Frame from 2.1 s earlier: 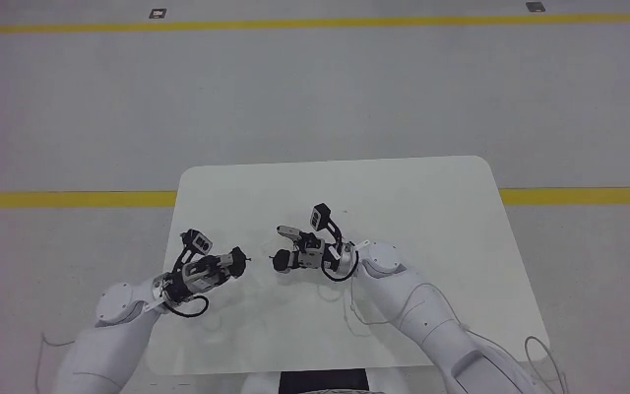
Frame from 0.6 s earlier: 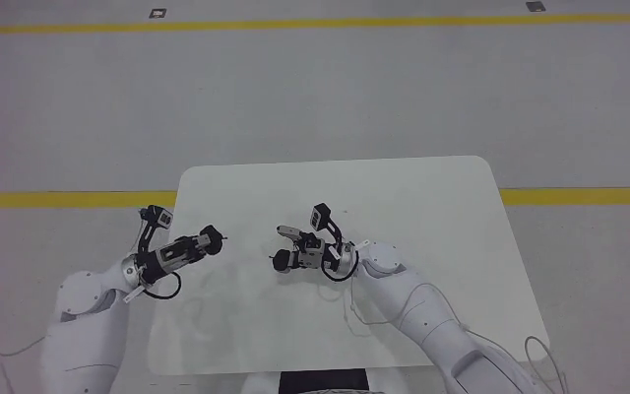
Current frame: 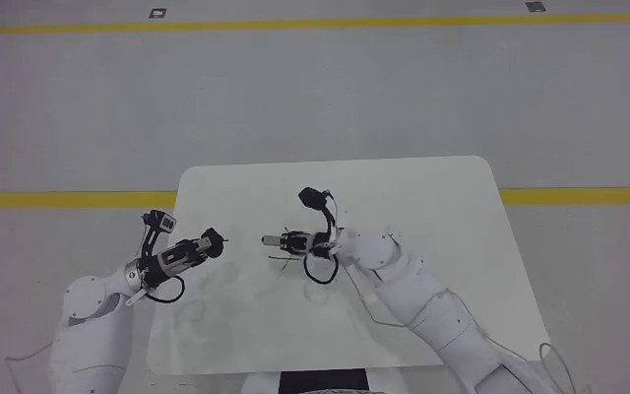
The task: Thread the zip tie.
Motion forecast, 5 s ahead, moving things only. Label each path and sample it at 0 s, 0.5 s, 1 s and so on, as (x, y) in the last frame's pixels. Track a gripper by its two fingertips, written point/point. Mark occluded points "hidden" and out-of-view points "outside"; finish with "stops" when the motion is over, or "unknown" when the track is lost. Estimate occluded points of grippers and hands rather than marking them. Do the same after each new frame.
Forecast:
black zip tie: (222, 241) (222, 241) (222, 241) (222, 241) (222, 240) (199, 231) stops
robot's left gripper: (222, 237)/(222, 237) (222, 237)/(222, 237) (222, 237)/(222, 237) (222, 237)/(222, 237) (223, 237)/(223, 237) (198, 228)/(198, 228) stops
robot's right gripper: (261, 240)/(294, 244) (258, 259)/(297, 249) (264, 287)/(300, 251) (267, 286)/(301, 247) (262, 270)/(293, 230) (260, 268)/(292, 230) (260, 274)/(287, 229) (270, 264)/(285, 239) (273, 266)/(282, 249) (276, 272)/(283, 257) (275, 274)/(284, 255)

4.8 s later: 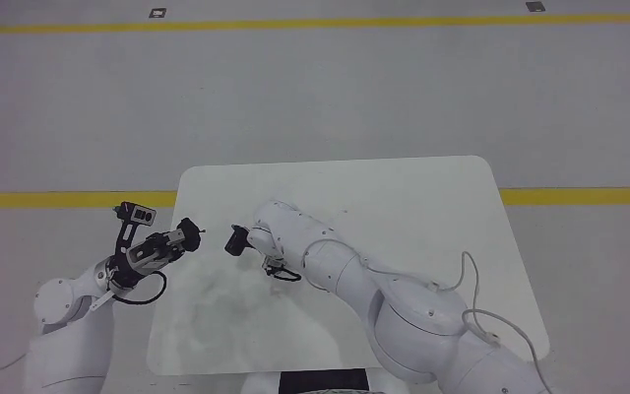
black zip tie: hidden hidden hidden hidden hidden hidden (267, 252) (265, 247) (266, 247) (273, 244) (268, 234)
robot's right gripper: (274, 276)/(284, 255) (276, 276)/(285, 258) (275, 272)/(281, 260) (277, 273)/(283, 261) (281, 266)/(281, 266) (276, 261)/(276, 261) (268, 254)/(268, 253) (264, 250)/(264, 249) (265, 250)/(265, 249) (268, 243)/(268, 242) (269, 232)/(270, 232)

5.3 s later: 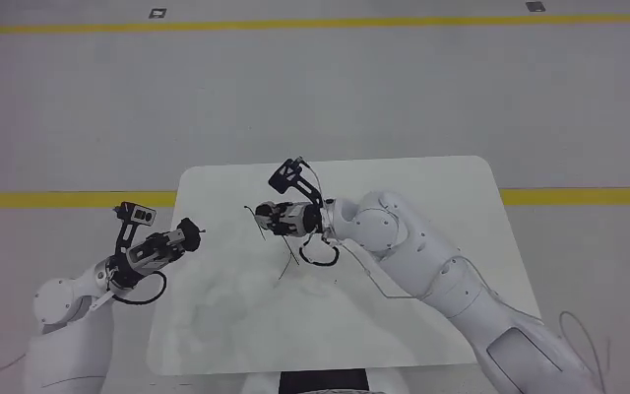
black zip tie: (256, 221) (253, 218) (248, 194) (248, 194) (237, 191) (232, 194) (226, 197) stops
black zip tie: (199, 231) (199, 231) (199, 231) (199, 231) (213, 223) (215, 220) (218, 217) stops
robot's left gripper: (198, 228)/(198, 228) (198, 228)/(198, 228) (198, 228)/(198, 228) (198, 228)/(198, 228) (212, 220)/(212, 220) (219, 213)/(218, 212) stops
robot's right gripper: (254, 220)/(254, 220) (251, 217)/(251, 217) (247, 193)/(247, 192) (247, 192)/(248, 192) (236, 189)/(236, 188) (229, 193)/(230, 192) (223, 195)/(223, 194) stops

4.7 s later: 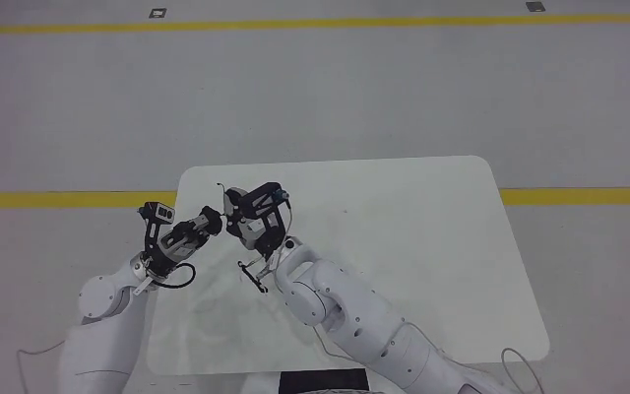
black zip tie: (223, 199) (223, 202) (222, 204) (222, 206) (222, 208) (220, 209) (209, 195) (200, 184) (204, 185) stops
black zip tie: (219, 216) (219, 216) (219, 216) (219, 217) (219, 217) (217, 215) (210, 207) (204, 200) (208, 201) stops
robot's left gripper: (219, 213)/(218, 212) (219, 213)/(218, 212) (219, 213)/(218, 212) (219, 213)/(218, 212) (219, 213)/(218, 212) (219, 213)/(218, 212) (209, 203)/(209, 202) (204, 198)/(204, 198) (210, 197)/(209, 197) stops
robot's right gripper: (222, 195)/(223, 195) (222, 197)/(223, 197) (221, 201)/(222, 200) (221, 203)/(222, 203) (222, 204)/(223, 204) (213, 212)/(262, 185) (209, 222)/(265, 176) (208, 229)/(251, 172) (213, 229)/(252, 176) (212, 226)/(244, 182) (218, 206)/(225, 196)

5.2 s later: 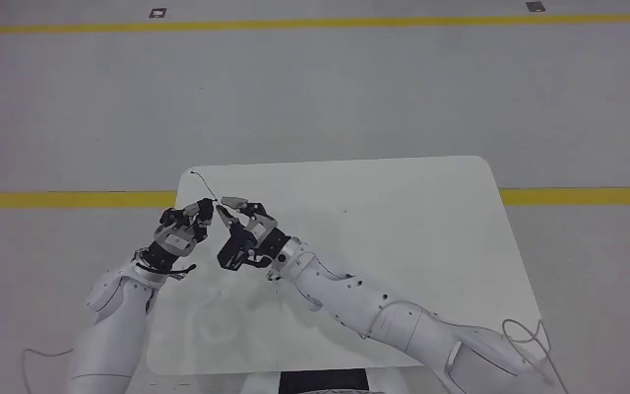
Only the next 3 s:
black zip tie: (207, 185) (220, 202) (225, 206) (223, 212) stops
robot's right gripper: (217, 206)/(224, 196) (229, 206)/(229, 205) (238, 211)/(238, 210) (241, 211)/(241, 210) (259, 221)/(298, 177) (259, 226)/(304, 174) (296, 201)/(337, 159)

